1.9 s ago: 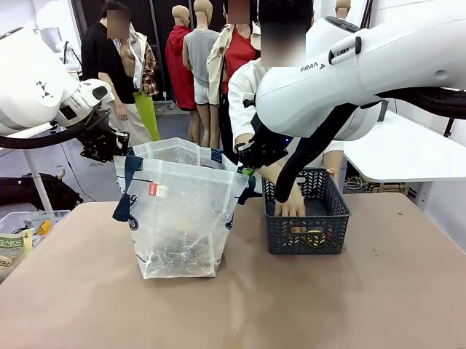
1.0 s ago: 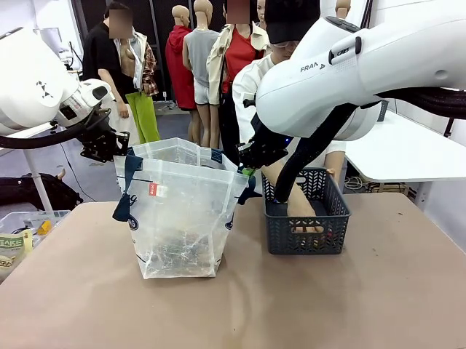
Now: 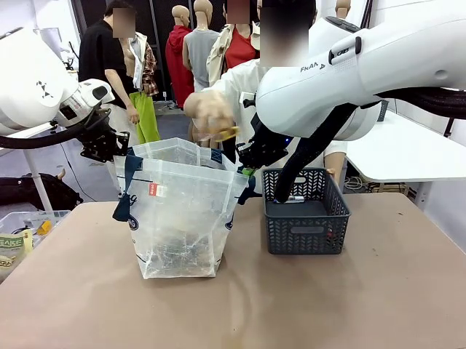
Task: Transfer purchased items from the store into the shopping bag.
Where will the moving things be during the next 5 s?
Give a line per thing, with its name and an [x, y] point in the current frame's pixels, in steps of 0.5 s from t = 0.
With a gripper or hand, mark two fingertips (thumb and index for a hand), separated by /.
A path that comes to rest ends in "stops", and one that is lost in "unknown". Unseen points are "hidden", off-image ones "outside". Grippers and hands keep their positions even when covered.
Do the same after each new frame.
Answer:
small yellow item: [221, 135] [202, 180] [184, 225] [180, 234] stops
hand on the left: [231, 129]/[221, 137] [264, 141]/[257, 150] [297, 153]/[294, 163] [320, 202]/[315, 211] [310, 181]/[305, 190] [283, 150]/[279, 161] [257, 146]/[253, 160] [251, 158]/[248, 178] [263, 179]/[262, 202] [267, 179]/[268, 197] [284, 189]/[290, 196]
hand on the right: [328, 171]/[336, 187] [328, 171]/[336, 187] [328, 171]/[336, 187] [328, 171]/[336, 187] [328, 171]/[336, 187] [328, 171]/[336, 187] [328, 171]/[336, 187] [328, 171]/[335, 187] [325, 169]/[330, 184] [321, 167]/[327, 182] [321, 167]/[327, 182]

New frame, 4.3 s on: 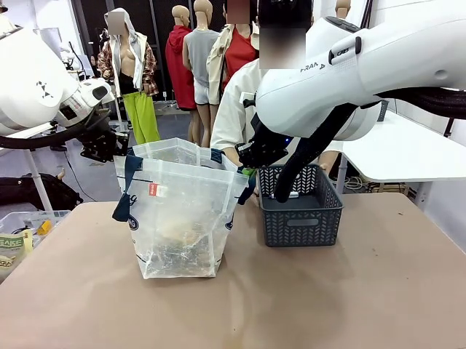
translucent shopping bag: [180, 209] [180, 209] [180, 209] [180, 209] [180, 209] [179, 209] [176, 212] [177, 212] [177, 214] [176, 217] [175, 218]
dark gray plastic basket: [300, 206] [300, 206] [300, 206] [300, 206] [300, 206] [300, 205] [298, 200] [289, 177] [299, 161] [322, 151] [354, 139]
white marker pen: [285, 195] [285, 194] [285, 194] hidden [173, 186] [168, 261] stops
hand on the left: [261, 175]/[260, 198] [278, 185]/[281, 196] [278, 174]/[280, 179] [244, 141]/[237, 149] [202, 155]/[193, 164] [260, 169]/[258, 186] [262, 165]/[258, 185] [255, 151]/[252, 167] [267, 144]/[267, 157] [293, 142]/[296, 151] [328, 125]/[342, 134]
hand on the right: [321, 167]/[327, 182] [321, 167]/[327, 182] [321, 167]/[327, 182] [321, 167]/[327, 182] [321, 167]/[327, 182] [322, 166]/[328, 182] [322, 163]/[327, 179] [316, 149]/[322, 164] [310, 138]/[318, 149] [304, 127]/[315, 134] [323, 121]/[335, 124]
robot's left gripper: [126, 168]/[126, 168] [126, 168]/[126, 168] [126, 168]/[126, 168] [126, 168]/[126, 168] [126, 168]/[126, 168] [126, 168]/[126, 168] [147, 172]/[147, 172] [162, 170]/[162, 170] [168, 166]/[168, 166] [173, 164]/[170, 169] [181, 159]/[172, 175]
robot's right gripper: [246, 175]/[246, 175] [246, 175]/[246, 175] [246, 175]/[246, 175] [246, 175]/[246, 175] [246, 175]/[246, 175] [246, 175]/[246, 175] [218, 170]/[218, 170] [193, 165]/[193, 165] [176, 165]/[176, 165] [168, 166]/[168, 166] [160, 167]/[160, 167]

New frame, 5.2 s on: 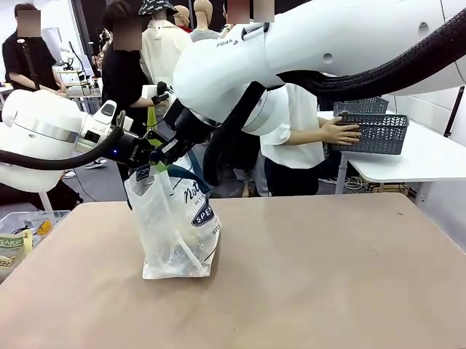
dark gray plastic basket: [366, 134] [393, 136] [402, 140] stops
small yellow item: [183, 239] [182, 242] [183, 243] [183, 245] stops
white marker pen: [167, 260] [164, 260] [162, 261] [159, 263] [156, 265] stops
hand on the left: [342, 118]/[360, 127] [373, 120]/[392, 129] [384, 128]/[402, 136] [387, 135]/[401, 144] [387, 142]/[397, 151] stops
hand on the right: [331, 119]/[344, 120] [360, 112]/[367, 123] [366, 117]/[373, 130] [366, 123]/[373, 133] [363, 128]/[371, 136] [363, 128]/[371, 136] [363, 128]/[371, 136] [363, 126]/[371, 133] outside outside outside
robot's left gripper: [183, 160]/[174, 176] [187, 163]/[178, 179] [191, 165]/[182, 181] [190, 161]/[184, 178] [189, 155]/[186, 173] [187, 151]/[186, 171] [191, 164]/[186, 181] [192, 174]/[190, 178] stops
robot's right gripper: [159, 170]/[159, 170] [151, 172]/[151, 172] [148, 175]/[148, 176] [148, 175]/[148, 175] [148, 174]/[148, 174] [147, 174]/[147, 174] [146, 175]/[145, 175] [146, 174]/[146, 175] [148, 172]/[147, 173] [172, 137]/[158, 145] [272, 106]/[241, 118]

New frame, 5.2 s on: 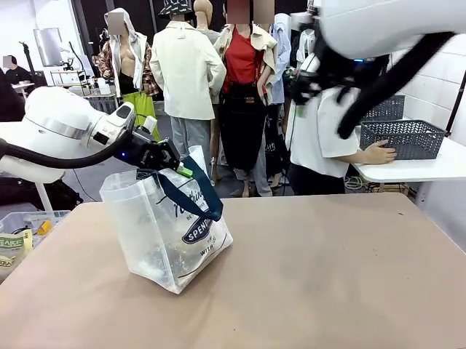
translucent shopping bag: [167, 223] [167, 220] [167, 217] [97, 206] [76, 209] [56, 213] [39, 215] [40, 210] [40, 205] stops
small yellow item: [183, 249] [183, 249] [183, 245] [125, 238] [100, 239] [75, 239] [55, 238] [52, 233] [50, 228] stops
hand on the right: outside [371, 111]/[373, 119] [369, 115]/[373, 121] [360, 106]/[362, 113] [358, 116]/[359, 124] [355, 126]/[357, 134] [352, 135]/[355, 142] outside outside outside outside
robot's left gripper: [191, 177]/[191, 178] [191, 175]/[191, 176] [181, 173]/[181, 174] [118, 157]/[117, 157] [43, 153]/[42, 153] [46, 158]/[45, 158] [23, 157]/[22, 157] [25, 154]/[24, 154] [34, 151]/[19, 152] [62, 104]/[32, 108] [132, 121]/[102, 125]
robot's right gripper: [334, 104]/[297, 114] [465, 168]/[414, 162] outside/[421, 169] outside/[419, 167] stops

